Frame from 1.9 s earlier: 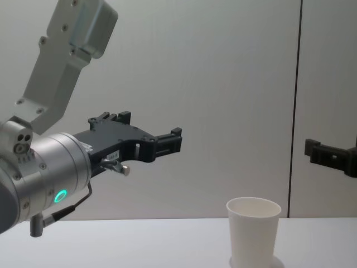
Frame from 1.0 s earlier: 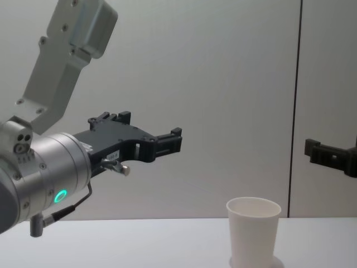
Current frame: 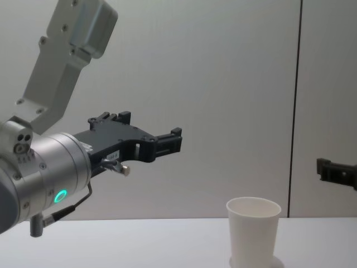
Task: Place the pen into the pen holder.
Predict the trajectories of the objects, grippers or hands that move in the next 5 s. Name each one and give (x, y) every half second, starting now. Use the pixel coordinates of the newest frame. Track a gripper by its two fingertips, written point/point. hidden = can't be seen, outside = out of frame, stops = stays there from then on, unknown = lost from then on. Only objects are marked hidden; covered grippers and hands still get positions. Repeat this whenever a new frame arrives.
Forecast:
right gripper: (322, 164)/(356, 160) (331, 182)/(356, 179) (339, 203)/(356, 200) (348, 222)/(356, 219) (355, 236)/(356, 234) outside outside outside outside outside outside

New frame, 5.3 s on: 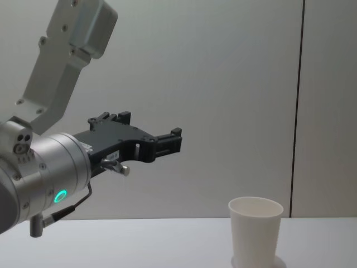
black marker with red ends: hidden hidden (356, 230) (351, 187) (334, 142) (312, 115) (294, 111) (275, 107) (273, 120) (272, 132) (269, 143)
right gripper: outside outside (353, 197)/(356, 195) (337, 151)/(347, 148) (317, 106)/(328, 103) (296, 80)/(308, 76) (279, 76)/(291, 72) (261, 71)/(274, 68) (260, 84)/(273, 80) (260, 97)/(272, 93) (256, 109)/(269, 105)

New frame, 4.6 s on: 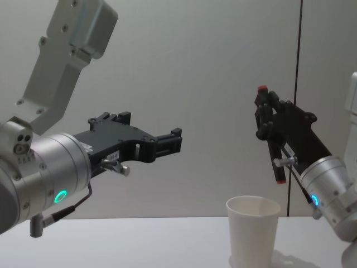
black marker with red ends: (272, 135) (268, 146) (265, 151) (262, 148) (262, 146) (245, 198) (241, 216) (242, 218) stops
right gripper: (259, 100)/(272, 96) (255, 111)/(268, 108) (252, 116)/(265, 113) (249, 114)/(262, 110) (248, 112)/(261, 108) (242, 109)/(265, 105) (235, 110)/(273, 103) (236, 110)/(281, 101) (242, 109)/(286, 101) (252, 105)/(297, 96) (274, 108)/(320, 97)

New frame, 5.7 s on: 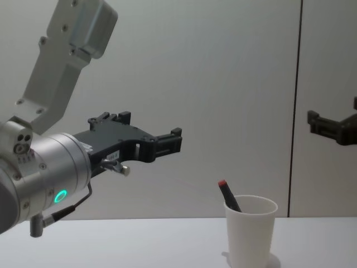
left gripper: (126, 116)/(177, 133) (126, 116)/(177, 133) (125, 116)/(177, 133) (123, 118)/(175, 134) (105, 124)/(157, 140) (99, 141)/(150, 154) (106, 176)/(156, 185) (109, 215)/(159, 223) (110, 249)/(159, 257) (113, 262)/(161, 267) (117, 267)/(165, 267)
right gripper: (312, 115)/(356, 102) (337, 128)/(356, 114) (354, 133)/(356, 120) (356, 135)/(356, 121) outside outside outside outside outside outside outside

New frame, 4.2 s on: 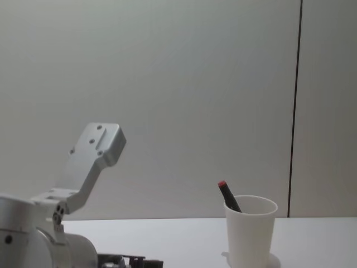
black and silver ballpoint pen: hidden hidden hidden hidden hidden hidden hidden hidden hidden (120, 260) (119, 232)
left gripper: (110, 260)/(158, 267) (114, 264)/(162, 267) (118, 267)/(166, 267) (121, 267)/(169, 267) (122, 267)/(169, 267) (124, 267)/(167, 267) (130, 267)/(155, 267) (137, 267)/(144, 267) (127, 267)/(133, 267) (118, 260)/(124, 261) (116, 232)/(124, 234)

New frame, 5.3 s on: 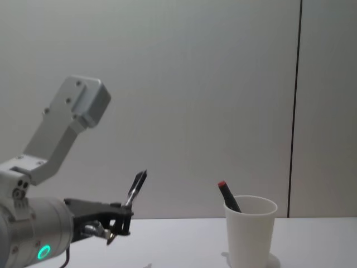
black and silver ballpoint pen: (127, 207) (152, 176) (177, 155) (206, 152) (231, 159) (252, 159) (271, 160) (284, 161) (297, 162) (301, 162) (302, 163)
left gripper: (119, 207)/(128, 210) (141, 177)/(151, 180) (165, 157)/(175, 161) (193, 155)/(203, 160) (218, 160)/(228, 165) (238, 161)/(248, 166) (256, 162)/(266, 168) (267, 163)/(278, 169) (279, 164)/(290, 171) (282, 165)/(293, 171) (283, 165)/(294, 171)

